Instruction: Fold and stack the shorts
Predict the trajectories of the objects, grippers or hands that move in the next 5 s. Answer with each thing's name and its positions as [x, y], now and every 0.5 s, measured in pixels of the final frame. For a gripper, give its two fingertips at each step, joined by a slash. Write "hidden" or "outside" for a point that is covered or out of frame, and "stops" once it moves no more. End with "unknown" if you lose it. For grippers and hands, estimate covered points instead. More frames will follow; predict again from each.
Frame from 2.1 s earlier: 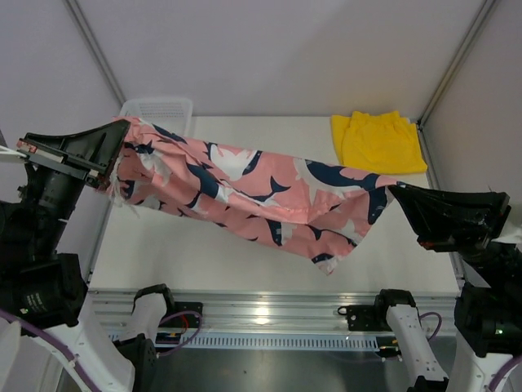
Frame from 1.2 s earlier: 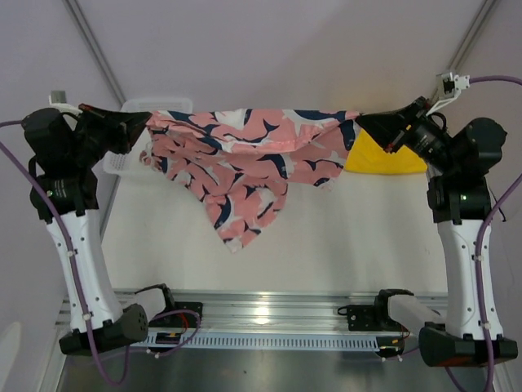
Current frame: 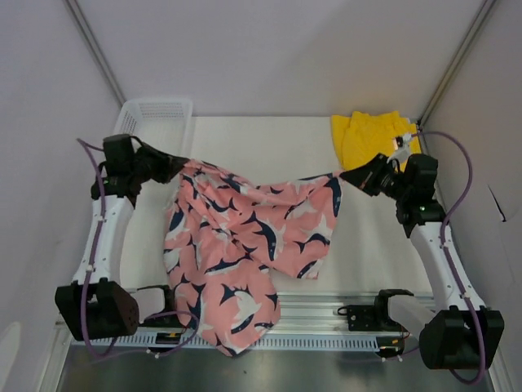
pink shark-print shorts: [241, 243] [249, 237] [250, 225] [250, 225] [251, 224] [251, 222] stops
robot's left gripper: [188, 160]/[188, 160] [210, 161]/[210, 161] [221, 151]/[231, 130] [211, 152]/[227, 134] [192, 198]/[213, 183] [178, 220]/[197, 204] [161, 228]/[178, 209] [158, 229]/[174, 209] [159, 231]/[175, 212] stops
robot's right gripper: [342, 174]/[342, 174] [350, 184]/[350, 184] [351, 161]/[360, 176] [341, 161]/[344, 163] [300, 167]/[302, 167] [281, 167]/[282, 167] [275, 150]/[278, 153] [265, 148]/[276, 149] [236, 257]/[246, 249] [221, 314]/[230, 301] [221, 325]/[230, 310]

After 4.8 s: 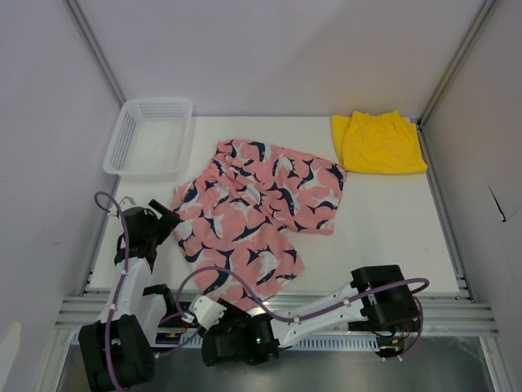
pink shark-print shorts: [252, 218] [252, 218] [252, 218] [252, 218] [252, 218] [252, 218] [252, 218] [252, 218] [254, 219] [259, 221] [265, 225]
robot's right gripper: [220, 325]/[229, 311] [228, 321]/[237, 306] [231, 320]/[242, 302] [229, 316]/[240, 300] [228, 299]/[232, 295] [231, 311]/[234, 307] [216, 319]/[221, 311] [220, 324]/[226, 315] [221, 315]/[224, 311] [234, 311]/[234, 311] [262, 327]/[262, 327]

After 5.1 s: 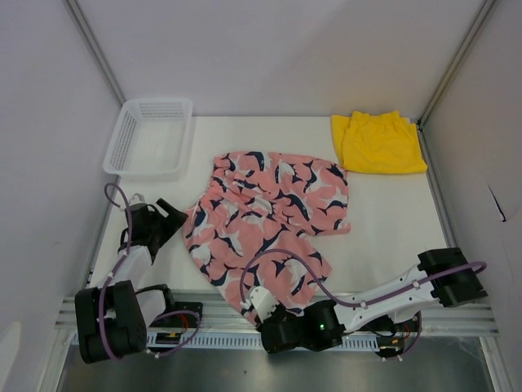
pink shark-print shorts: [266, 225] [268, 228] [270, 229] [271, 229] [271, 230] [263, 228] [260, 217] [261, 207] [261, 194] [264, 184] [269, 175]
robot's left gripper: [171, 232]/[186, 216] [183, 224]/[188, 218] [182, 227]/[192, 217] [189, 225]/[196, 219] [192, 229]/[192, 229] [178, 244]/[178, 244] [167, 214]/[167, 214] [166, 195]/[166, 195] [171, 176]/[171, 176] [181, 165]/[181, 165] [193, 153]/[194, 150]
robot's right gripper: [266, 329]/[266, 329] [275, 336]/[275, 336] [278, 332]/[278, 332] [279, 330]/[279, 330] [282, 329]/[282, 329] [288, 302]/[288, 302] [310, 233]/[310, 233] [316, 186]/[316, 186] [317, 150]/[317, 150] [318, 146]/[318, 146] [324, 132]/[324, 132]

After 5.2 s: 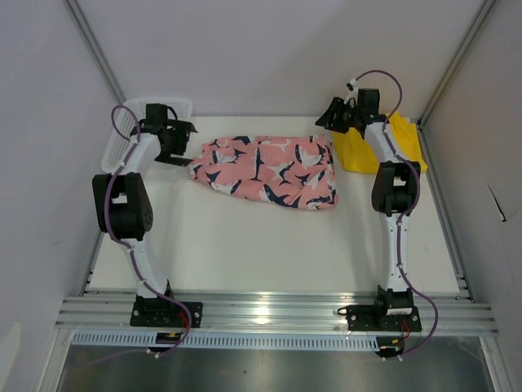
robot's left gripper: [192, 160]/[197, 135] [194, 147]/[207, 124] [194, 172]/[214, 155] [203, 174]/[224, 160] [207, 183]/[228, 170] [211, 184]/[231, 172] stops
robot's right gripper: [317, 124]/[325, 128] [327, 138]/[340, 144] [326, 176]/[337, 179] [324, 190]/[327, 191] [322, 200]/[329, 203] [321, 197]/[331, 201] [320, 197]/[330, 200] [318, 192]/[329, 196] [321, 203]/[323, 204] [326, 208]/[326, 208] [339, 211]/[339, 211]

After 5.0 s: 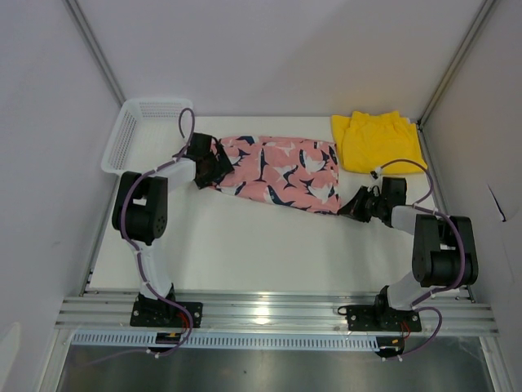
pink shark-print shorts: [276, 172] [276, 172] [276, 172] [283, 198] [291, 221] [300, 225] stops
robot's left gripper: [212, 184]/[232, 173] [208, 185]/[230, 174] [189, 192]/[212, 178] [182, 200]/[206, 185] [182, 207]/[205, 193] [194, 234]/[215, 223] [207, 239]/[223, 230] [223, 235]/[231, 231] [226, 235]/[226, 235] stops
robot's right gripper: [339, 211]/[339, 211] [330, 197]/[346, 203] [272, 173]/[290, 173] [269, 189]/[286, 184] [305, 235]/[325, 226] [263, 243]/[284, 228] [228, 266]/[243, 248] [226, 272]/[238, 256] [231, 268]/[237, 258] [236, 251]/[237, 250] [234, 237]/[235, 237]

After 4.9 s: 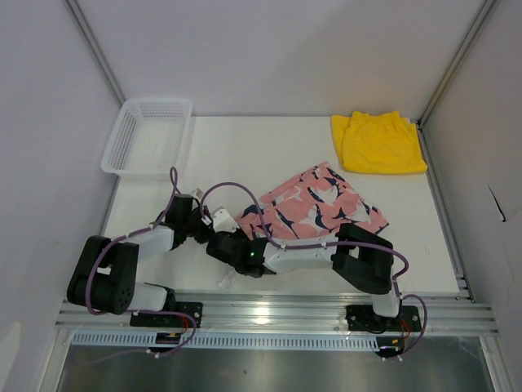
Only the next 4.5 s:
robot's left gripper: [225, 234]/[225, 234] [225, 234]/[225, 234] [225, 234]/[225, 234] [213, 235]/[227, 226] [218, 237]/[227, 231] [224, 234]/[224, 234] stops
robot's right gripper: [238, 240]/[238, 239] [227, 235]/[227, 235] [226, 239]/[228, 239] [225, 240]/[226, 240] [224, 241]/[225, 240] [223, 241]/[225, 240] [226, 251]/[237, 243] [239, 250]/[247, 245] [242, 254]/[248, 248] [240, 262]/[244, 258]

